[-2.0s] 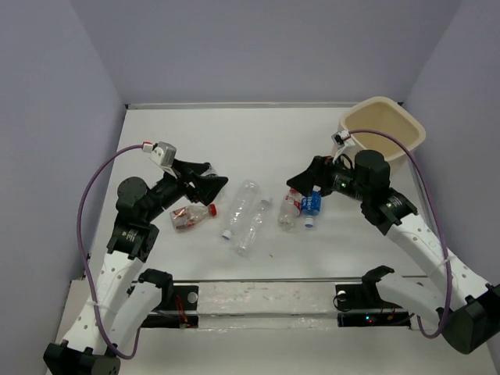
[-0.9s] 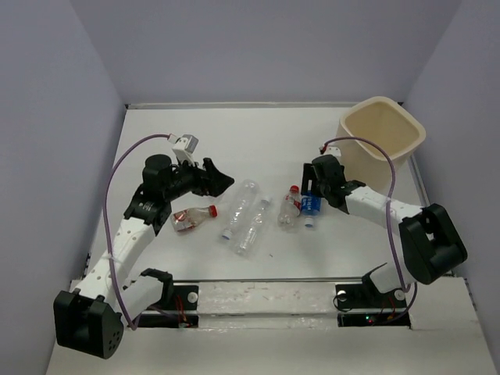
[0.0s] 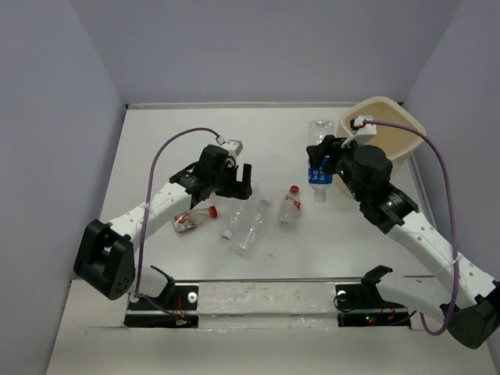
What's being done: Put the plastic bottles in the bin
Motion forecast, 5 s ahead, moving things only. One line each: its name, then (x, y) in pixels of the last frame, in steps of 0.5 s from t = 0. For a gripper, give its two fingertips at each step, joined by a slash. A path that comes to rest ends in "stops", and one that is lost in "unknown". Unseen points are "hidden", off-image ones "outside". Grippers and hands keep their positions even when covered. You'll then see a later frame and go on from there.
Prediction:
blue-label plastic bottle: (320, 159) (401, 101) (391, 113) (370, 138) (370, 138) (370, 138) (370, 138) (369, 145) hidden hidden hidden
wide clear bottle with white cap: (240, 209) (240, 209) (237, 209) (238, 201) (274, 120) (340, 89) (383, 106) (387, 145) (382, 154) stops
red-capped cola bottle: (290, 208) (290, 208) (290, 208) (290, 208) (290, 208) (290, 208) (290, 208) (290, 208) (290, 208) (291, 205) (297, 191)
robot's left gripper: (228, 187)/(251, 192) (230, 187)/(254, 193) (230, 191)/(253, 197) (235, 190)/(246, 192) (271, 91)/(286, 93) (333, 68)/(346, 68) (367, 83)/(384, 83) (353, 84)/(379, 90) (214, 130)/(242, 127) (185, 181)/(209, 171) (192, 181)/(215, 171)
robot's right gripper: (311, 145)/(330, 145) (400, 83)/(424, 91) (399, 87)/(426, 98) (363, 120)/(384, 124) (348, 171)/(349, 171) (336, 201)/(336, 201) (333, 208)/(333, 208) (334, 203)/(336, 203) (314, 203)/(326, 203) (287, 207)/(308, 210) (284, 204)/(303, 207)

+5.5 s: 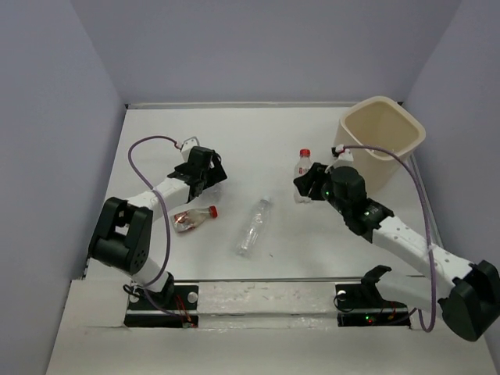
red-capped cola bottle: (303, 177) (336, 154) (368, 142) (367, 141) (366, 141) hidden hidden hidden hidden hidden hidden
black-capped small bottle: (212, 182) (213, 181) (215, 181) (254, 135) (331, 96) (361, 104) (368, 121) (375, 137) hidden hidden hidden
slim clear bottle with white cap: (253, 227) (253, 227) (253, 227) (253, 227) (253, 227) (253, 227) (253, 227) (253, 227) (274, 197) (305, 152) (336, 109)
robot's left gripper: (199, 184)/(221, 174) (203, 183)/(223, 174) (208, 183)/(221, 177) (236, 145)/(251, 140) (324, 90)/(339, 89) (374, 113)/(388, 114) (367, 112)/(390, 117) (264, 130)/(292, 135) (202, 182)/(231, 180) (186, 211)/(212, 201) (196, 198)/(224, 192)
robot's right gripper: (297, 178)/(309, 179) (387, 104)/(403, 111) (378, 107)/(405, 119) (340, 170)/(348, 171) (327, 212)/(327, 212) (319, 217)/(319, 217) (301, 222)/(312, 223) (264, 229)/(283, 227) (244, 222)/(264, 221) (249, 213)/(258, 212) (325, 114)/(338, 116)

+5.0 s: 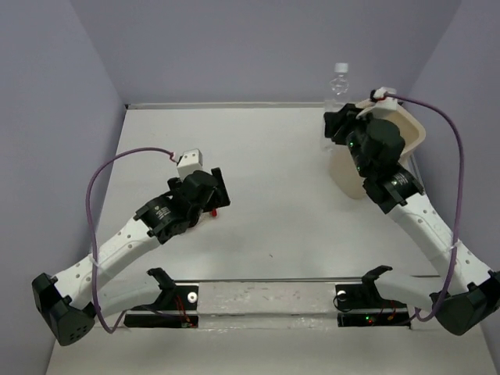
slim clear bottle with white cap: (336, 109) (389, 105) (375, 118) (381, 134) (385, 146) stops
red-capped bottle with orange-red label: (193, 219) (193, 219) (193, 219) (194, 218) (195, 218) (198, 217) (200, 217) (204, 217) (228, 199) (264, 141) (330, 97)
robot's left gripper: (196, 197)/(224, 192) (200, 202)/(228, 207) (196, 207)/(222, 215) (193, 210)/(218, 218) (195, 208)/(215, 216) (199, 201)/(221, 209) (206, 200)/(220, 205) (211, 200)/(222, 204) (235, 182)/(248, 183) (264, 113)/(277, 113) (330, 72)/(343, 74)
robot's right gripper: (325, 114)/(339, 116) (384, 108)/(397, 112) (368, 107)/(397, 112) (327, 136)/(350, 133) (323, 138)/(346, 135) (319, 139)/(342, 136) (318, 141)/(341, 138) (317, 142)/(340, 139) (313, 162)/(332, 159) (308, 207)/(308, 207) (303, 222)/(303, 222)

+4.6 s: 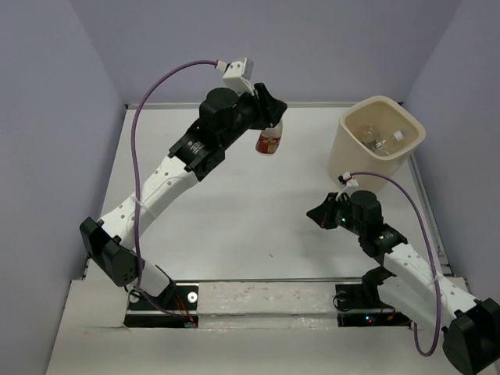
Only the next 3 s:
red-capped bottle with orange-red label: (271, 130) (337, 97) (364, 102) (370, 121) (370, 142) stops
robot's left gripper: (274, 104)/(287, 104) (340, 71)/(352, 72) (368, 79)/(378, 81) (367, 91)/(386, 96) (338, 85)/(364, 92) (219, 146)/(248, 151) (199, 171)/(228, 176)
robot's right gripper: (306, 213)/(306, 213) (302, 223)/(302, 223) (299, 226)/(299, 226) (296, 226)/(296, 226) (296, 217)/(296, 217) (300, 206)/(300, 206) (302, 191)/(324, 185)

